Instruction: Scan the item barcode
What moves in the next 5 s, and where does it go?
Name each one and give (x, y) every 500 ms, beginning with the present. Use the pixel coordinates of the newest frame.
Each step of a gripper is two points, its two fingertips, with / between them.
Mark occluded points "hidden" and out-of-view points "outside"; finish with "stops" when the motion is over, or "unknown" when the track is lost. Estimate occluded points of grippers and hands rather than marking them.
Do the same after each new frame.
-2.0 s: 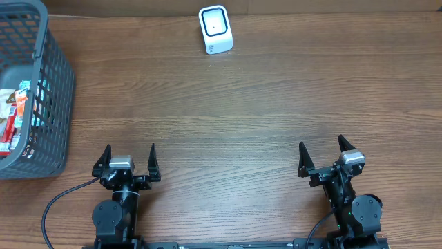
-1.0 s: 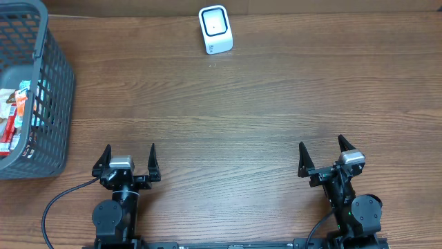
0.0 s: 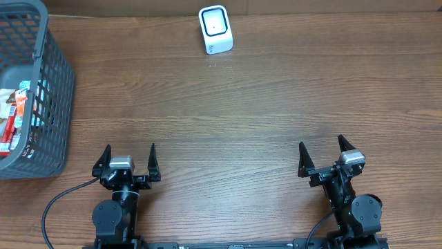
robot's left gripper: (114, 145)/(151, 145) (114, 145)/(151, 145) (114, 145)/(151, 145) (114, 145)/(151, 145) (112, 141)/(151, 142) (47, 151)/(113, 149) outside/(19, 107) outside/(55, 11) outside/(48, 35) outside/(16, 71) outside/(14, 83)

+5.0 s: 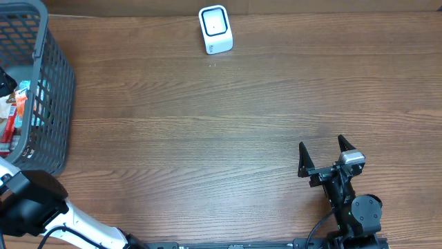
robot's left gripper: outside/(14, 83) outside/(19, 88) outside/(25, 91) outside/(22, 86) (4, 105)/(38, 96) (22, 112)/(55, 105) (30, 115)/(56, 110) (32, 117)/(57, 112) (36, 116)/(52, 112) (14, 102)/(32, 97) outside

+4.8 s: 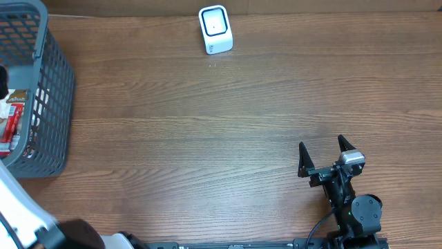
teal and orange snack packet: hidden hidden (140, 72) (185, 85) (239, 102) (263, 111) (263, 112) stops
robot's left gripper: outside (14, 75)/(36, 66) (107, 87)/(127, 82) (178, 105)/(196, 102) (239, 117)/(257, 117) (254, 125)/(270, 125) (246, 125)/(278, 124) (247, 115)/(281, 116) (205, 68)/(244, 67) (48, 51)/(91, 30) outside

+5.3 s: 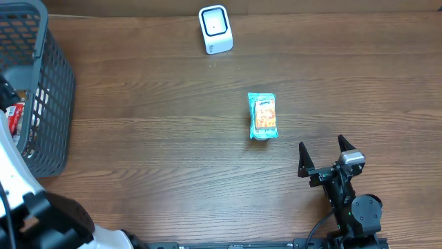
robot's left gripper: outside outside/(29, 115) (9, 134)/(46, 127) (5, 140)/(41, 133) (4, 137)/(40, 130) outside/(36, 124) (2, 127)/(39, 127) (9, 129)/(44, 130) (20, 130)/(36, 129) (26, 125)/(27, 125) (17, 113)/(17, 113)

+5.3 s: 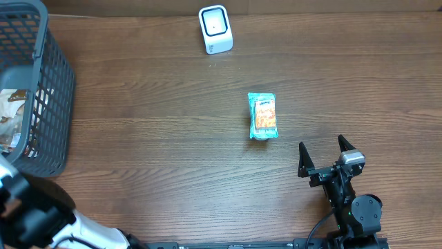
slim red packet: hidden (6, 127) (8, 127) (12, 129) (12, 130) hidden hidden hidden hidden hidden (22, 129)
robot's left gripper: outside outside (15, 115)/(15, 115) (9, 116)/(21, 113) (3, 124)/(38, 116) (6, 131)/(41, 122) (18, 131)/(34, 126) (27, 126)/(28, 126) (19, 110)/(19, 110) (0, 95)/(0, 95) (25, 120)/(25, 120)

